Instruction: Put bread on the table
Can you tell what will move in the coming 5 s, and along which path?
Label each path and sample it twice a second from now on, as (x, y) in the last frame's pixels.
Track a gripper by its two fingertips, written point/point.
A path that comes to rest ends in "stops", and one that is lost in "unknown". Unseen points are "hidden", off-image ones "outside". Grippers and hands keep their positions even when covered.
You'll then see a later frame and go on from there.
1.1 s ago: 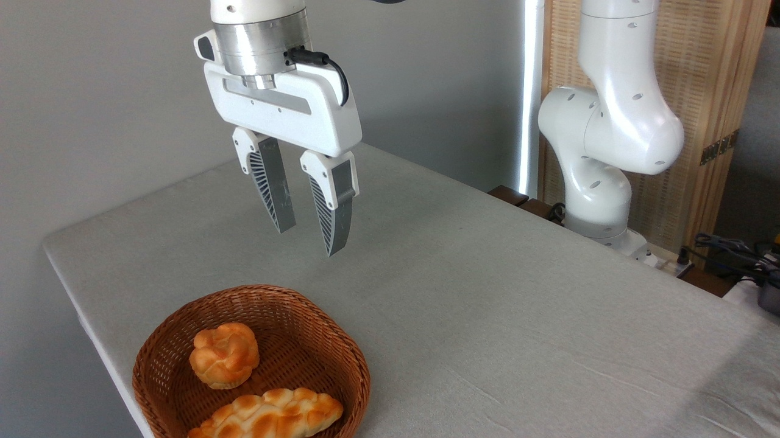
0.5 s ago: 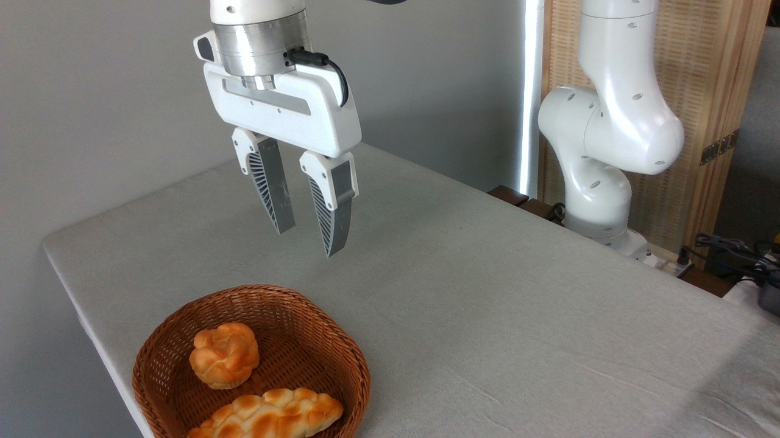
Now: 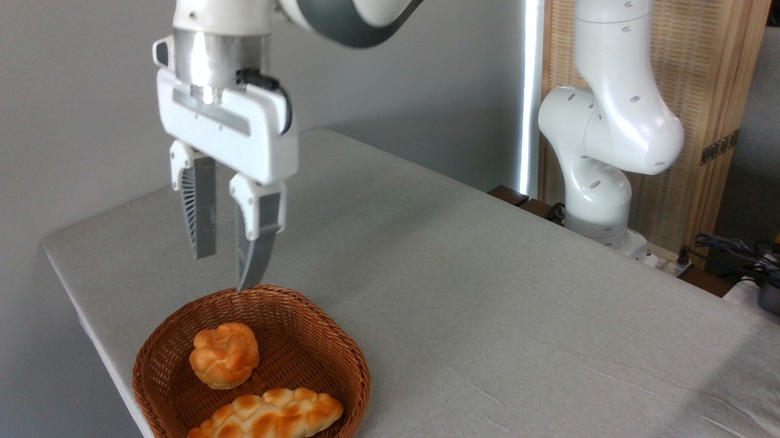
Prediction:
round golden bread roll: (224, 355) (223, 355) (222, 354) (222, 355) (221, 354) (188, 319) (295, 274) (349, 276) (366, 286) (374, 286) (379, 286)
robot gripper: (206, 257)/(246, 290) (205, 289)/(239, 322) (204, 321)/(232, 354) (212, 332)/(229, 366) (218, 341)/(224, 354) (190, 301)/(194, 314) (291, 258)/(298, 271) (344, 263)/(351, 274) (353, 268)/(363, 283) (343, 255)/(361, 279) (321, 236)/(349, 264)

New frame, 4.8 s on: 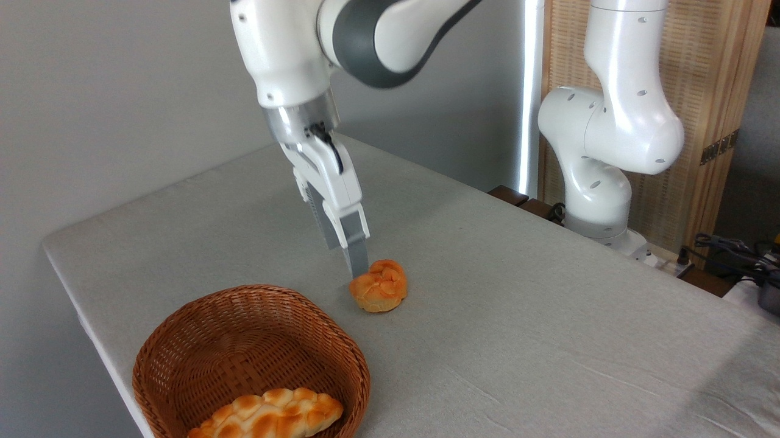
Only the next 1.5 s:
robot gripper: (338, 247)/(360, 276) (296, 219)/(333, 246) (268, 195)/(308, 223) (271, 201)/(311, 229)

